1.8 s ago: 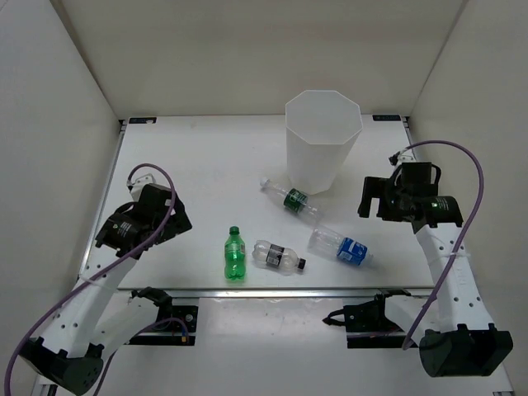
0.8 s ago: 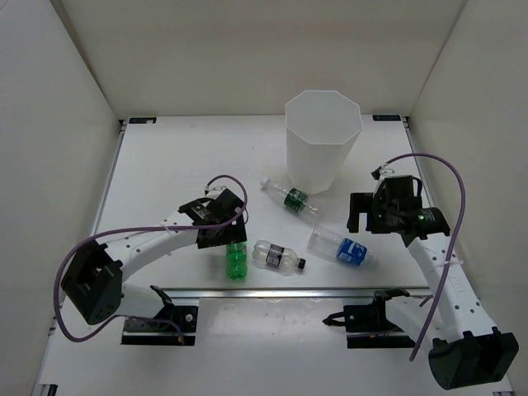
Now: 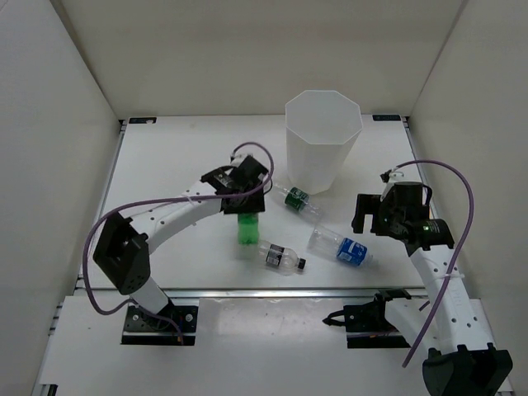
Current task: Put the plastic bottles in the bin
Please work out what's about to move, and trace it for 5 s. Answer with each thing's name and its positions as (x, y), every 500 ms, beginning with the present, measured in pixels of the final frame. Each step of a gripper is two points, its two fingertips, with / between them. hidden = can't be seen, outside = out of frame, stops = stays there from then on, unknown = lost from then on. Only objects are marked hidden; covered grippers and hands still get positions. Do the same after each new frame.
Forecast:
green plastic bottle: (248, 217) (294, 147) (319, 108) hidden hidden hidden hidden hidden hidden hidden hidden
clear bottle with blue label: (341, 247) (341, 247) (341, 247) (341, 247) (341, 247) (335, 240) (328, 150) (320, 126) (316, 136) stops
robot's left gripper: (237, 210)/(258, 209) (285, 82)/(310, 80) (309, 103)/(335, 103) (288, 114)/(319, 119) (169, 227)/(198, 220) (163, 233)/(189, 221) (172, 226)/(198, 215) (177, 229)/(203, 218) (190, 231)/(216, 223) (233, 257)/(260, 247) (263, 260)/(289, 250)
robot's right gripper: (354, 223)/(386, 224) (344, 232)/(373, 228) (338, 236)/(366, 231) (321, 251)/(345, 238) (321, 246)/(341, 229) (319, 244)/(331, 234) (294, 158)/(310, 141) (315, 90)/(337, 79) (314, 100)/(347, 82) (358, 164)/(395, 165) (383, 178)/(419, 185)

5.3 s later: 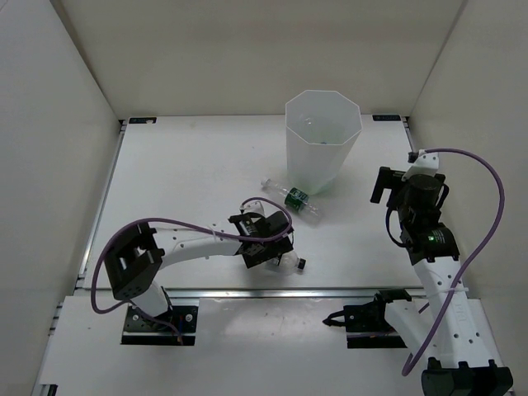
clear bottle with black label: (278, 257) (275, 248) (279, 201) (300, 147) (323, 139) hidden hidden hidden hidden hidden hidden
clear bottle with green label: (293, 199) (293, 199) (293, 199) (293, 199) (293, 199) (293, 199) (292, 199) (282, 196) (273, 171) (312, 91) (320, 133)
robot's left gripper: (260, 260)/(286, 250) (261, 257)/(284, 248) (269, 214)/(288, 210) (308, 68)/(335, 67) (313, 101)/(343, 105) (237, 112)/(271, 110) (154, 227)/(181, 214) (155, 229)/(182, 215) (156, 228)/(183, 214) (161, 225)/(187, 211) (161, 221)/(187, 208)
robot's right gripper: (381, 184)/(417, 189) (378, 190)/(414, 195) (377, 194)/(413, 198) (351, 214)/(383, 215) (342, 219)/(372, 216) (308, 222)/(332, 205) (298, 215)/(319, 197) (297, 221)/(309, 210) (268, 203)/(280, 186) (312, 118)/(330, 107) (314, 117)/(343, 101)

